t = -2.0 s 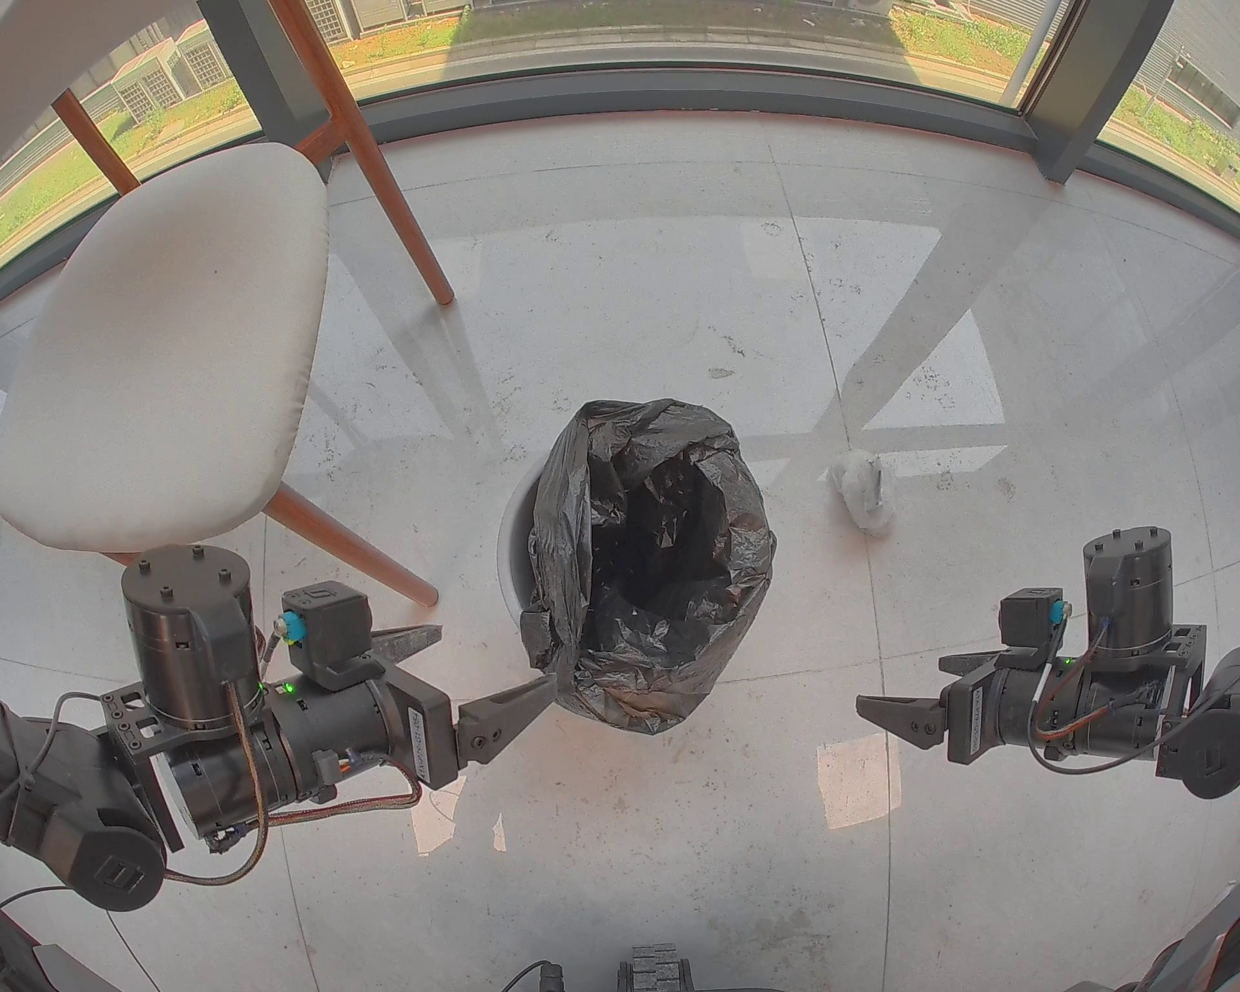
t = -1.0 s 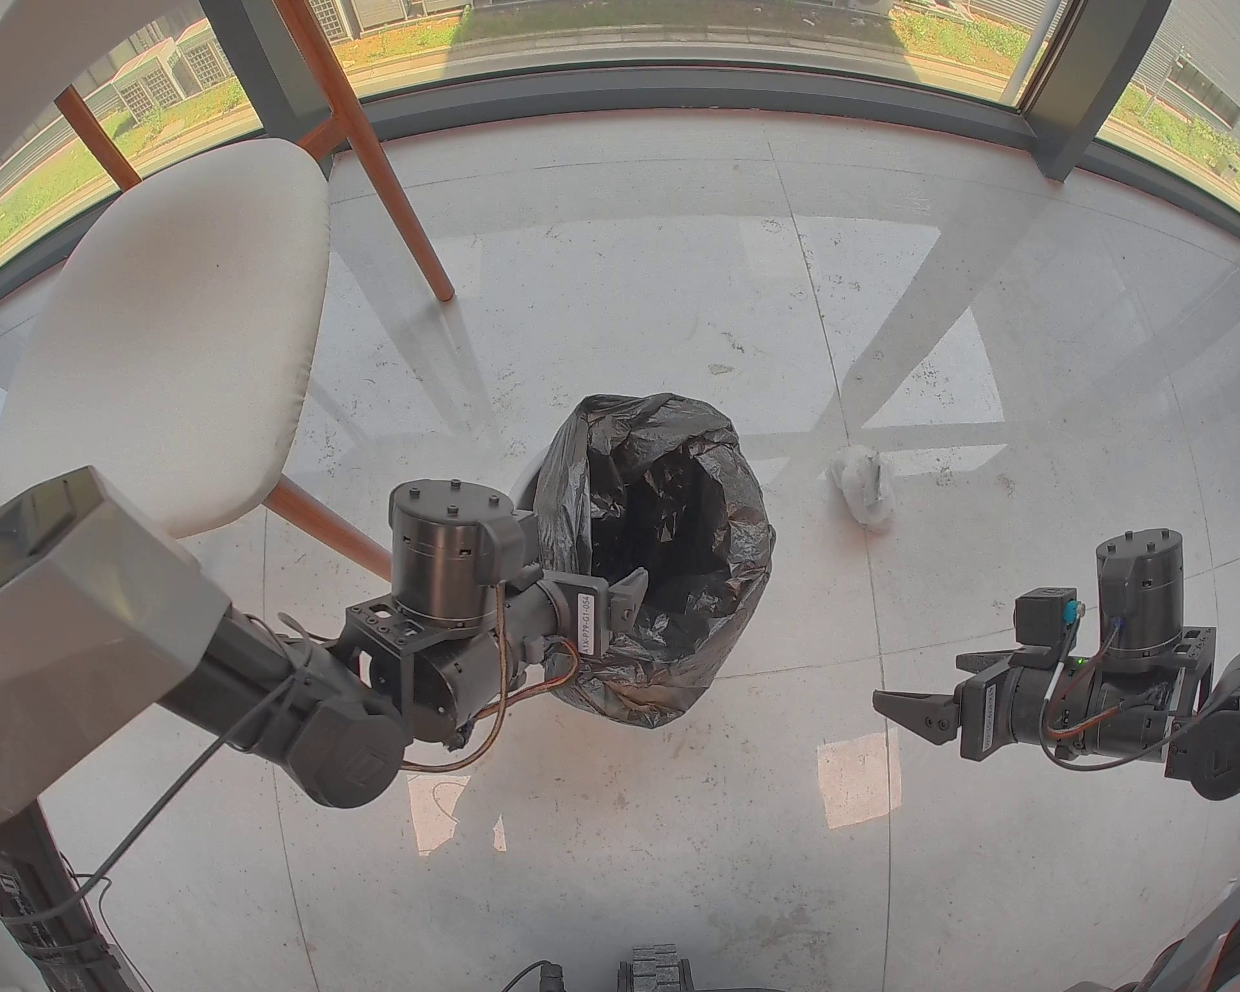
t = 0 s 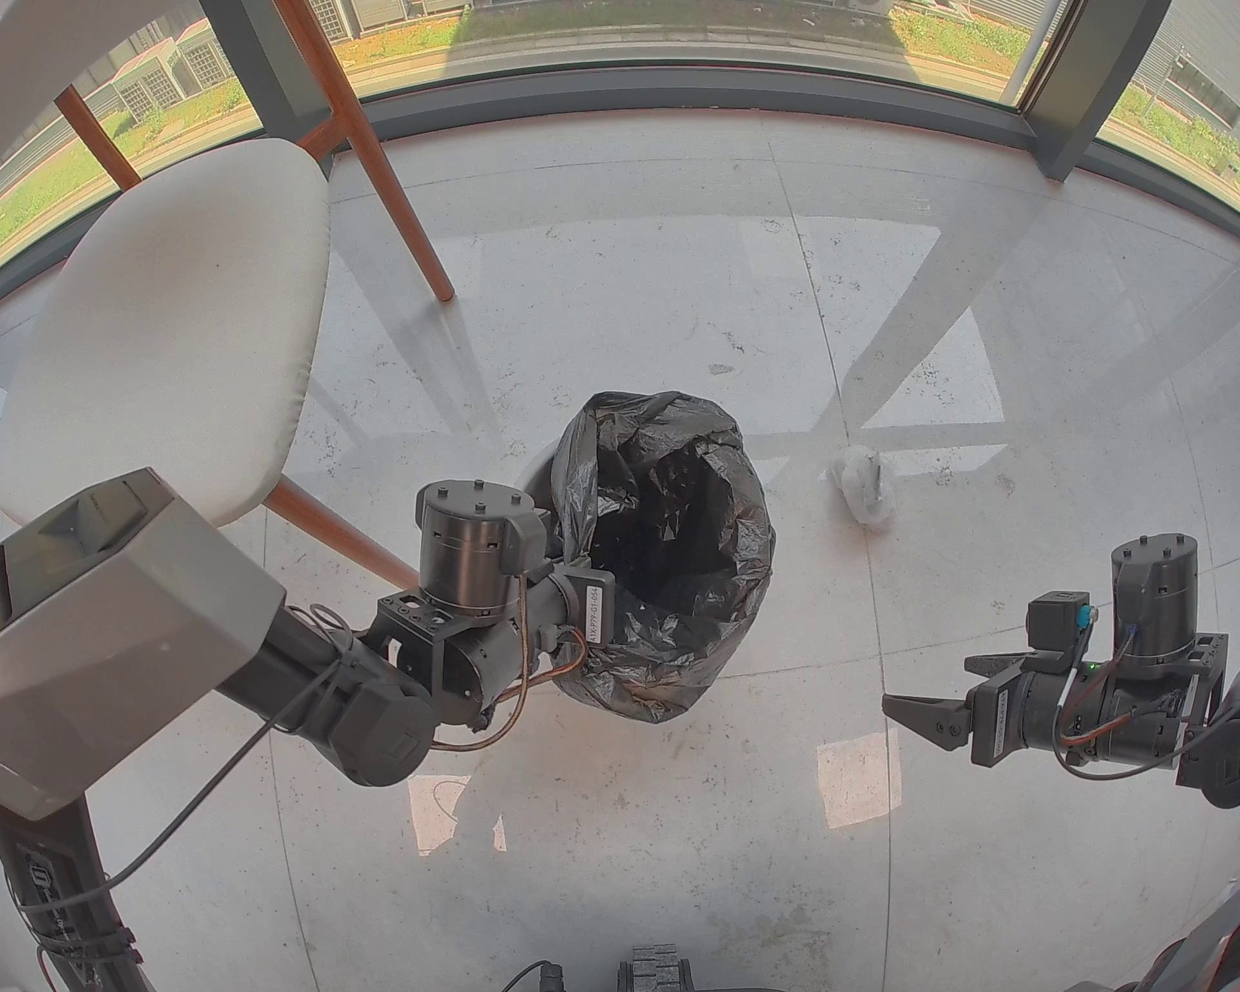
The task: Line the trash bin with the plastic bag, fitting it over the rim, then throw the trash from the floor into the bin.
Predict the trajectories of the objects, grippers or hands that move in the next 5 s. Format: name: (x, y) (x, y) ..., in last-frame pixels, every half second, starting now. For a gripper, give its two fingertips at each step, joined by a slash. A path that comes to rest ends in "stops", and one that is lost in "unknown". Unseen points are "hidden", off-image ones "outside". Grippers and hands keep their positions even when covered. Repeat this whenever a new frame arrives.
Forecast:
black plastic trash bag: (657, 554) (618, 546) (617, 547) (616, 548) (617, 549) (622, 554) (622, 554) (622, 554) (622, 557) (623, 583) (626, 636)
crumpled white plastic wad: (862, 488) (862, 488) (862, 488) (862, 488) (862, 488) (862, 488) (862, 488) (862, 488) (862, 490) (864, 507) (870, 545)
robot's left gripper: (573, 561)/(578, 562) (459, 531)/(463, 531) (416, 528)/(477, 534) (364, 537)/(463, 551) (371, 537)/(468, 549) (385, 549)/(480, 563) (374, 568)/(474, 597) (382, 559)/(496, 614) (327, 550)/(440, 611) (290, 460)/(403, 517) (285, 421)/(401, 468)
robot's right gripper: (888, 708)/(966, 671) (888, 705)/(967, 668) (889, 705)/(967, 668) (892, 705)/(970, 668) (894, 705)/(973, 667) (897, 704)/(975, 666) (909, 684)/(987, 653) (955, 600)/(1031, 595) (940, 602)/(1018, 600) (924, 587)/(1001, 589) (908, 593)/(983, 595)

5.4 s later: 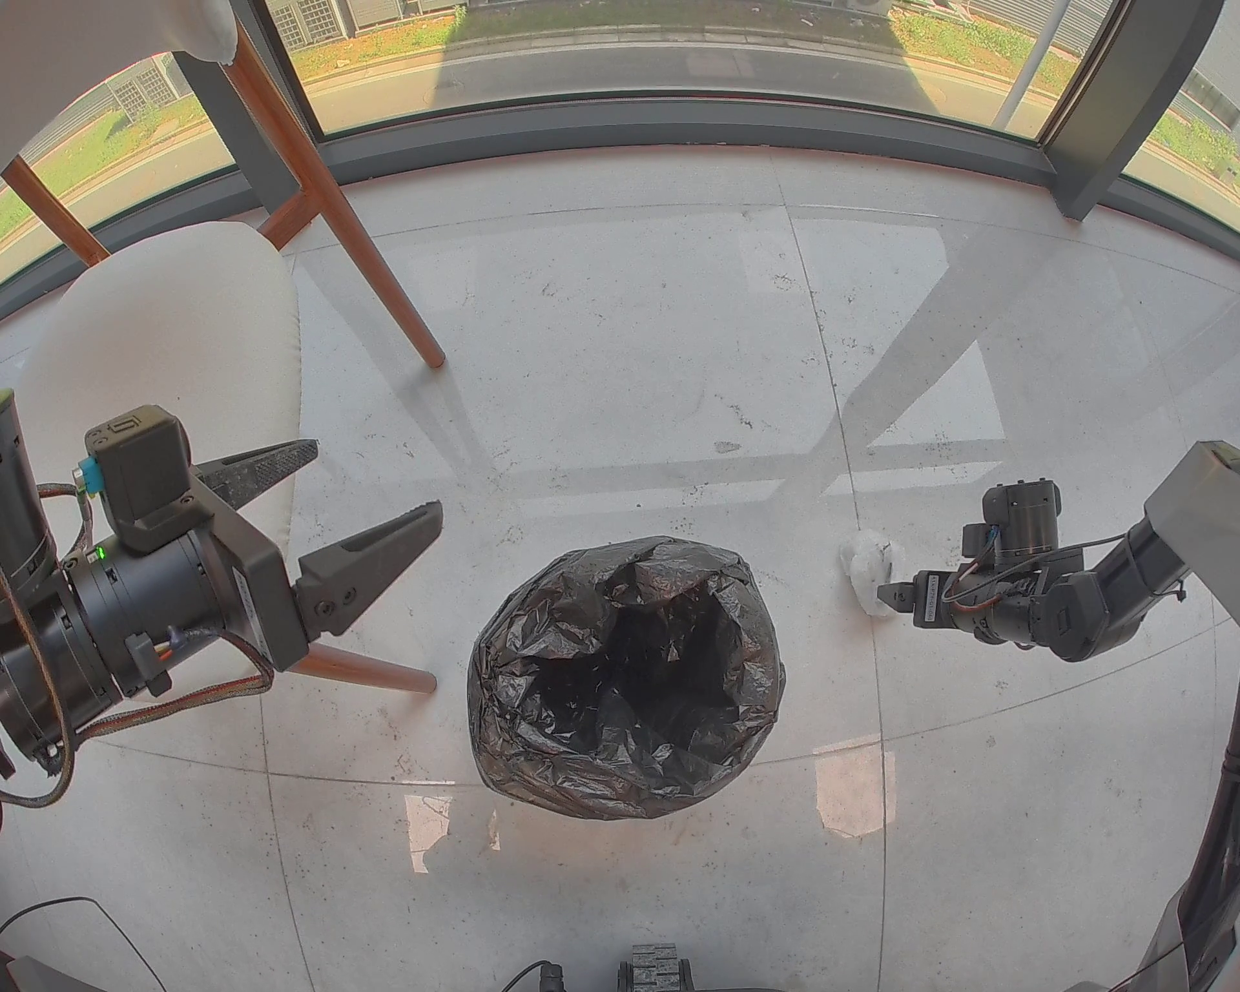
black plastic trash bag: (628, 678) (628, 680) (628, 680) (628, 680) (628, 681) (628, 683) (628, 690) (628, 696) stops
crumpled white plastic wad: (874, 575) (875, 576) (879, 577) (888, 543) (816, 580) (709, 676) (651, 682) (641, 685) stops
robot's left gripper: (309, 452)/(430, 508) (316, 457)/(437, 515) (311, 451)/(432, 507) (292, 423)/(411, 469) (281, 405)/(400, 454) (269, 393)/(388, 446) (251, 379)/(369, 429) (111, 378)/(202, 370) outside/(55, 623) outside/(23, 813) (36, 840)/(117, 876)
robot's right gripper: (882, 597)/(955, 600) (857, 572)/(927, 579) (877, 578)/(887, 579) (897, 548)/(902, 548) (839, 544)/(845, 544) (733, 711)/(739, 706) (709, 670)/(803, 616) (1024, 479)/(1089, 492) (1210, 613)/outside (1170, 804)/(1233, 775) (1169, 829)/(1235, 785)

